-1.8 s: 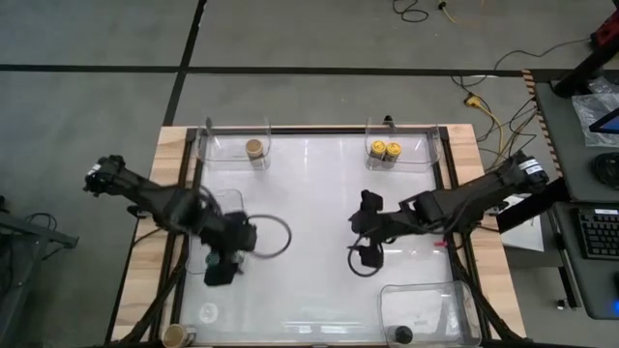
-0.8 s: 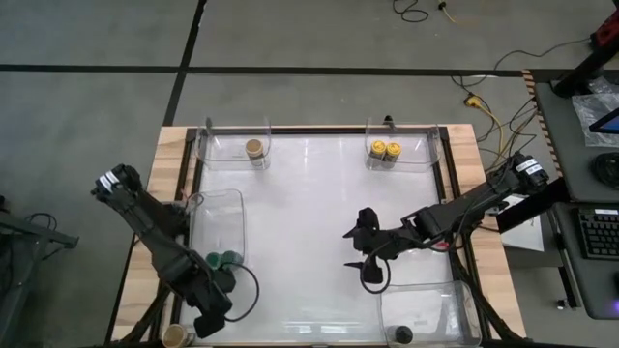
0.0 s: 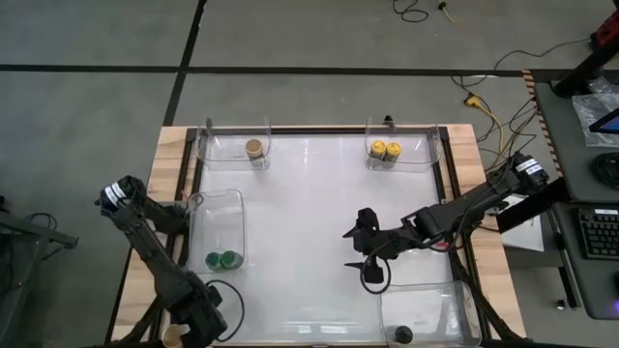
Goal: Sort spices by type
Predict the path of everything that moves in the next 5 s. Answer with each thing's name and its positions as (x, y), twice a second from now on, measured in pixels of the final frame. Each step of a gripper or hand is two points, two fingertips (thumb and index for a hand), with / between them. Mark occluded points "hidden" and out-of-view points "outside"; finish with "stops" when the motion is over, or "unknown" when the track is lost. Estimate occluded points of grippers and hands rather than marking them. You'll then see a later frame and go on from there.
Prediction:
spice jar with tan lid: (179, 335) (179, 335) (179, 335) (179, 335) (179, 335) (179, 335) (179, 335) (178, 335) (200, 316) (238, 285) (264, 250)
robot's left gripper: (175, 318)/(184, 340) (168, 324)/outside (165, 324)/(179, 346) (163, 324)/(178, 346) (168, 327)/outside (163, 328)/outside (167, 328)/outside (168, 328)/(175, 346) (174, 307)/(178, 328) (228, 287)/(230, 310) (254, 240)/(255, 262)

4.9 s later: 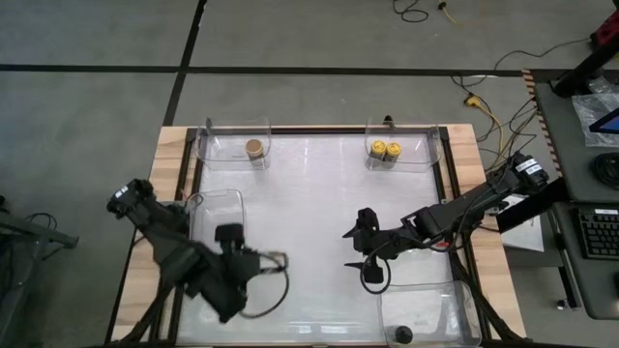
spice jar with tan lid: (268, 261) (247, 205) (225, 149) (217, 127) (217, 128) (221, 134) (226, 145) (230, 150) (235, 151) stops
human hand: outside outside outside outside outside (170, 346)/(180, 329) (185, 345)/(181, 331) (200, 344)/(188, 333) (209, 344)/(198, 333) (211, 344)/(202, 331) (212, 344)/(203, 330)
robot's left gripper: (250, 253)/(250, 275) (254, 173)/(259, 193) (230, 120)/(238, 137) (220, 121)/(225, 137) (217, 122)/(221, 137) (222, 130)/(224, 143) (222, 139)/(224, 152) (227, 141)/(227, 155) (235, 143)/(233, 156) stops

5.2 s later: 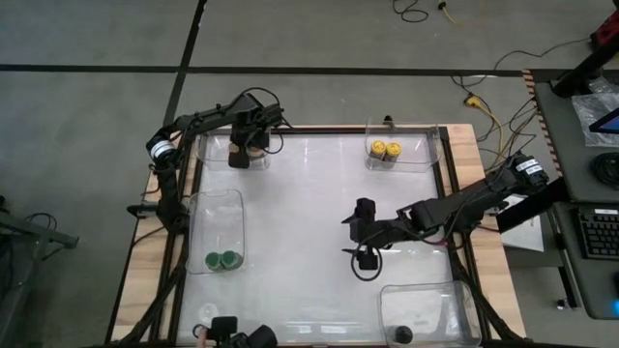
robot's left gripper: (236, 141)/(234, 158) (237, 139)/(236, 157) (252, 138)/(255, 153) (277, 139)/(280, 156) (289, 176)/(289, 194) (294, 203)/(291, 222) (295, 204)/(293, 223) (300, 206)/(297, 225) stops
robot's right gripper: (342, 248)/(342, 223) (342, 248)/(342, 223) (357, 240)/(355, 214) (386, 214)/(391, 191) (415, 209)/(421, 187) (426, 217)/(435, 197) (429, 221)/(437, 200) (437, 224)/(447, 204) (440, 222)/(447, 206) (432, 217)/(436, 206) (409, 211)/(397, 205)

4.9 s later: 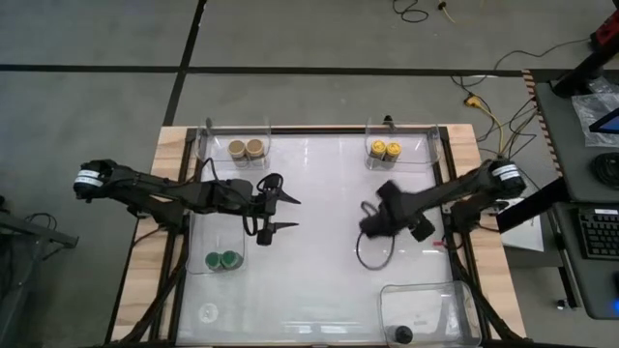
spice jar with black lid: hidden (362, 224) (361, 227) (359, 232) (357, 237) hidden hidden (362, 240) stops
robot's right gripper: (412, 211)/(403, 201) (383, 208)/(370, 208) (363, 221)/(351, 224) (365, 224)/(350, 228) (364, 236)/(343, 233) (363, 246)/(360, 222) (351, 241)/(369, 227) (350, 233)/(368, 221) (348, 240)/(364, 227) stops

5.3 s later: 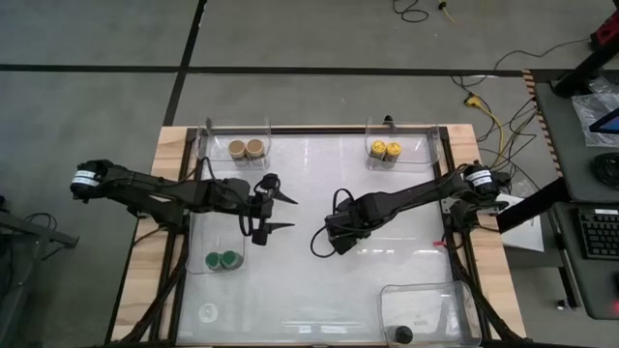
spice jar with black lid: (360, 238) hidden hidden hidden hidden hidden hidden hidden hidden hidden (422, 332)
robot's left gripper: (297, 205)/(294, 223) (297, 206)/(294, 225) (297, 206)/(294, 225) (300, 192)/(300, 211) (300, 190)/(301, 209) (300, 182)/(303, 200) (301, 179)/(305, 198) (302, 181)/(306, 198) (308, 184)/(312, 202) stops
robot's right gripper: (350, 237)/(360, 229) (349, 237)/(353, 225) (369, 246)/(358, 239) (399, 253)/(385, 249) (432, 291)/(417, 284) (447, 317)/(431, 312) (441, 328)/(425, 325) (436, 330)/(421, 326) (435, 328)/(420, 323) (432, 330)/(416, 325) (430, 333)/(414, 328)

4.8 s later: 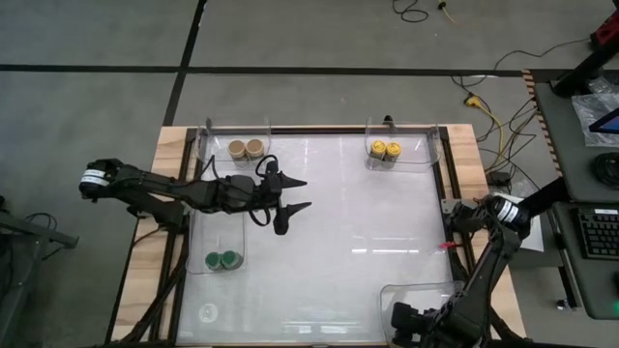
robot's right gripper: (430, 331)/(414, 327) (432, 332)/(417, 327) (433, 336)/(418, 332) (434, 341)/(418, 336) (434, 342)/(418, 337) (434, 342)/(418, 337) (434, 342)/(416, 337) (435, 341)/(417, 335) (443, 332)/(424, 325) (451, 331)/(436, 322) (450, 340)/(442, 334)

